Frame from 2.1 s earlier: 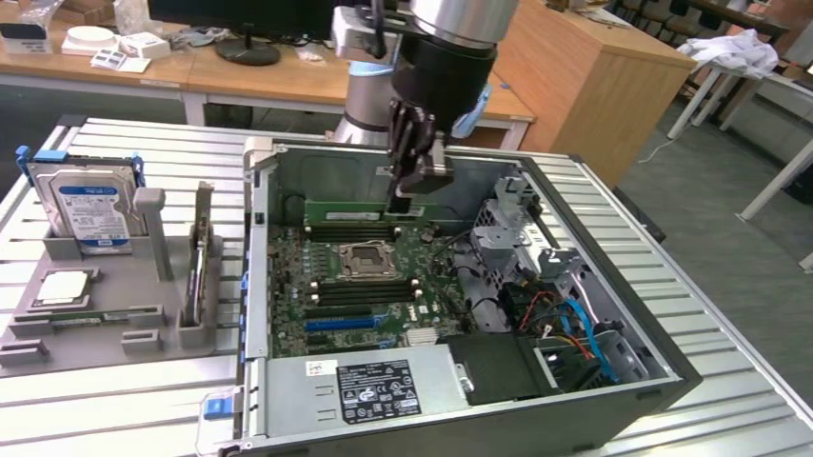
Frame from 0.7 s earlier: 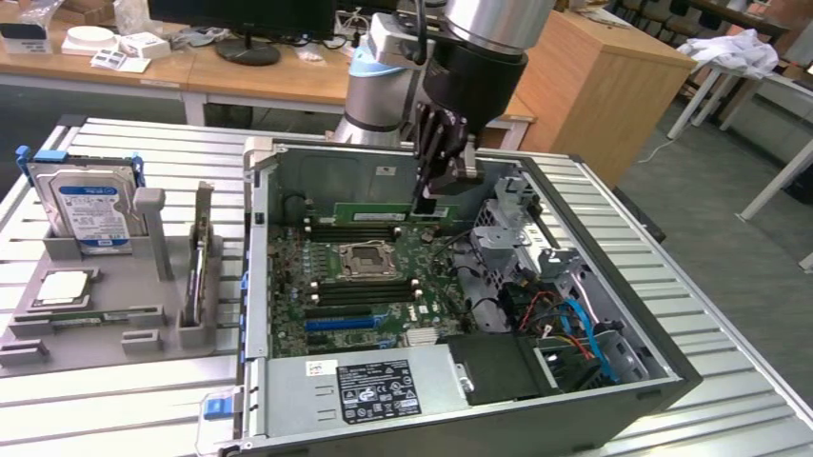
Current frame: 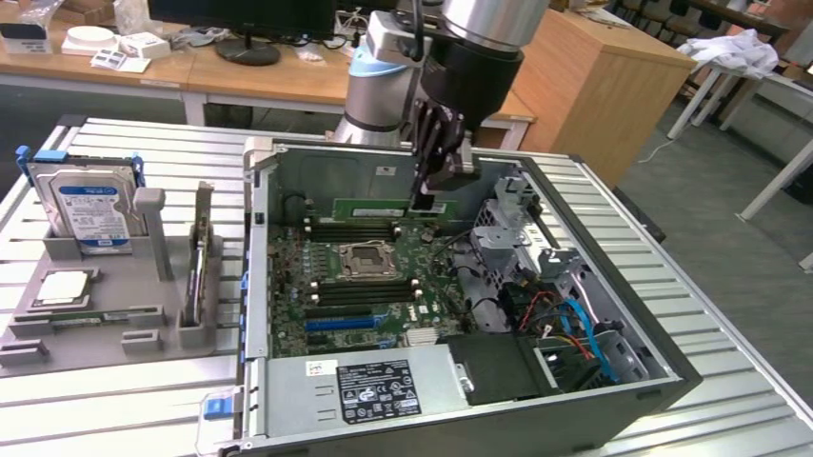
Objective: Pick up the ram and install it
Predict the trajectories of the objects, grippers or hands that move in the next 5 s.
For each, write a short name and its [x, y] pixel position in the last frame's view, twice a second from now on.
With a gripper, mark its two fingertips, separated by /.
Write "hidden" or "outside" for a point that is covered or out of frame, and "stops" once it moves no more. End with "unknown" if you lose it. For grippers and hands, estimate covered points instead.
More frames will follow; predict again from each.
green RAM stick: [394, 209] [392, 205] [390, 200] [387, 196] [386, 192] [385, 194] [384, 198] [382, 203] [381, 209] [380, 216] [379, 222]
black robot gripper: [422, 209]/[422, 206] [419, 204]/[419, 200] [417, 199]/[417, 195] [414, 194]/[414, 190] [412, 190]/[412, 187] [411, 193]/[411, 189] [409, 197]/[409, 193] [408, 202]/[408, 198] [406, 208]/[406, 204] [404, 215]/[404, 211] [403, 221]/[403, 217]

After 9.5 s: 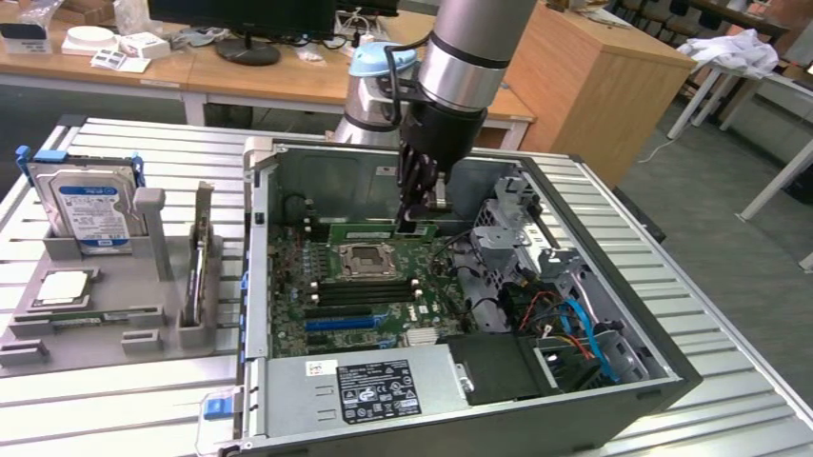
green RAM stick: [382, 234] [382, 237] [381, 240] [380, 245] [379, 250] [379, 255] [377, 258] [377, 261] [376, 264] stops
black robot gripper: [405, 232]/[405, 228] [404, 235]/[404, 232] [404, 239]/[404, 235] [402, 244]/[402, 240] [401, 249]/[401, 245] [400, 254]/[400, 250] [399, 256]/[399, 253] [398, 259]/[398, 255] [397, 261]/[397, 258] stops

